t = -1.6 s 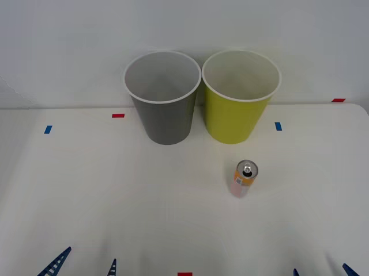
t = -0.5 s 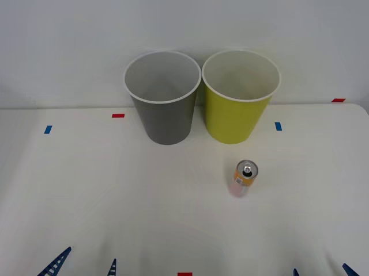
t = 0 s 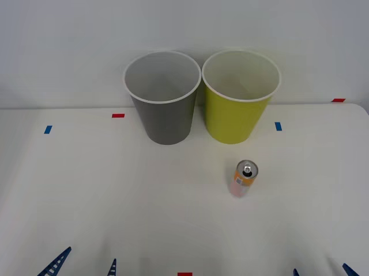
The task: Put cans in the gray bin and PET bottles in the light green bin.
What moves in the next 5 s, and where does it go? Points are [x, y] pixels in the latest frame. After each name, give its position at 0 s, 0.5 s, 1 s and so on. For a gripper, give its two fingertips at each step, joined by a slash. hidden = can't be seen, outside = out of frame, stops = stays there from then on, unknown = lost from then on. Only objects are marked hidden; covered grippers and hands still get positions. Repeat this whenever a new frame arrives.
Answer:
robot's right gripper: [297, 271]/[343, 266] [297, 271]/[343, 266] [297, 271]/[343, 266] [297, 271]/[343, 266] [297, 271]/[343, 266] [297, 271]/[343, 266] [297, 271]/[343, 266] [297, 271]/[343, 266] [295, 274]/[339, 269] [258, 250]/[301, 236] [227, 217]/[265, 201]

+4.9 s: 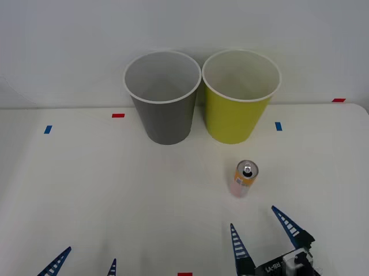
orange and pink can: [244, 179] [244, 179] [244, 179] [244, 179] [244, 179] [249, 178] [247, 177] [237, 167] [221, 144] [205, 112] [189, 78]
robot's right gripper: [234, 226]/[272, 209] [227, 202]/[264, 188] [233, 187]/[270, 176] [232, 177]/[268, 167] [228, 172]/[264, 163] [238, 168]/[252, 165] [240, 166]/[245, 165] [230, 156]/[234, 155] [212, 131]/[217, 129] [196, 109]/[200, 107] [179, 68]/[182, 66]

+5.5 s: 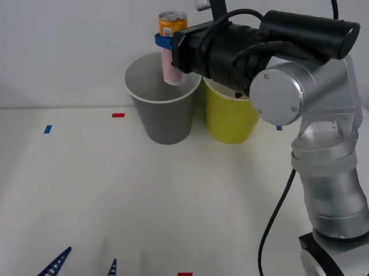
orange and pink can: [174, 48] [165, 42] [159, 38] [159, 37] [158, 37] [156, 42] [160, 101] hidden hidden hidden hidden
robot's right gripper: [161, 32]/[164, 31] [149, 25]/[152, 24] [150, 21]/[154, 20] [152, 22]/[155, 21] [147, 21]/[150, 20] [144, 23]/[150, 21] [131, 28]/[167, 19] [139, 31]/[181, 15] [182, 80]/[222, 62] [213, 127]/[252, 111] [228, 149]/[266, 139]

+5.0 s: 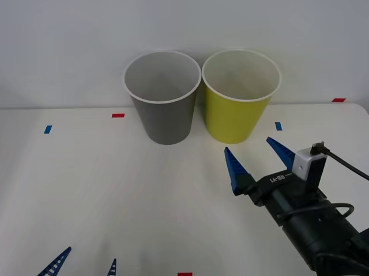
robot's right gripper: [228, 149]/[266, 139] [233, 154]/[274, 143] [249, 185]/[288, 172] [271, 234]/[311, 221] [281, 258]/[323, 246] [284, 261]/[326, 250] stops

